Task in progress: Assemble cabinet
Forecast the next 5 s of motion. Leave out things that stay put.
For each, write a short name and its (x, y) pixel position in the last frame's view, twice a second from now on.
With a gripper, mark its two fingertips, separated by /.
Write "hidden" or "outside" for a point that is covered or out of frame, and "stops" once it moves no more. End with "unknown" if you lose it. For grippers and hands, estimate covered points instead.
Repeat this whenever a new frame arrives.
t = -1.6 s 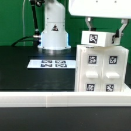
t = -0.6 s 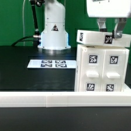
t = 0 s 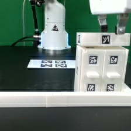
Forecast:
gripper: (105, 30)/(119, 31) (106, 25)/(123, 24) (101, 29)/(129, 28) (99, 29)/outside (98, 29)/(128, 27) (100, 29)/(123, 27) (106, 31)/(116, 28) (107, 35)/(105, 31) (105, 37)/(101, 33) (103, 37)/(100, 34) (102, 37)/(100, 34)

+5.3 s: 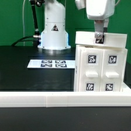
white cabinet top block: (101, 39) (102, 40) (102, 40) (101, 40) (100, 41) (102, 41) (104, 41) stops
gripper: (99, 37)/(102, 34) (94, 37)/(107, 35) (91, 37)/(111, 35) (91, 36)/(113, 36) (91, 37)/(113, 36) (95, 37)/(113, 36) (98, 37)/(110, 37) (98, 37)/(113, 37) (100, 30)/(117, 27) (98, 30)/(124, 28) (95, 30)/(128, 27)

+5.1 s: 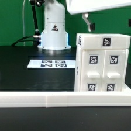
gripper: (95, 30)/(128, 26) (95, 30)/(125, 27) (94, 31)/(119, 27) (101, 33)/(114, 29) (105, 37)/(106, 33) (106, 38)/(100, 34) (103, 40)/(98, 36) (100, 39)/(99, 37) (96, 39)/(103, 37) (92, 38)/(108, 38) (90, 38)/(111, 38)

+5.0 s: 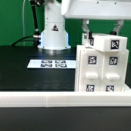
white cabinet top block: (105, 42) (104, 42) (101, 42) (102, 41) (103, 41) (103, 42) stops
gripper: (90, 38)/(111, 38) (91, 38)/(113, 38) (92, 38)/(114, 38) (97, 38)/(113, 38) (98, 38)/(112, 38) (96, 35)/(117, 34) (98, 28)/(121, 24) (95, 28)/(128, 24) (94, 27)/(128, 24) (98, 27)/(122, 26) (101, 27)/(114, 28)

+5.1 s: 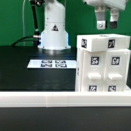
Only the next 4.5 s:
white cabinet top block: (103, 43) (103, 43) (103, 43) (104, 43) (103, 42) (100, 41) (101, 42) (99, 42) stops
white cabinet body with doors: (102, 73) (102, 73) (102, 73) (102, 73) (102, 73) (99, 72) (98, 72) (97, 71) (96, 71) (97, 70)
gripper: (102, 28)/(112, 28) (110, 32)/(104, 32) (112, 35)/(95, 34) (109, 37)/(93, 35) (108, 38)/(94, 36) (102, 37)/(91, 36) (97, 37)/(94, 36) (93, 36)/(98, 36) (90, 37)/(99, 36) (88, 38)/(100, 37)

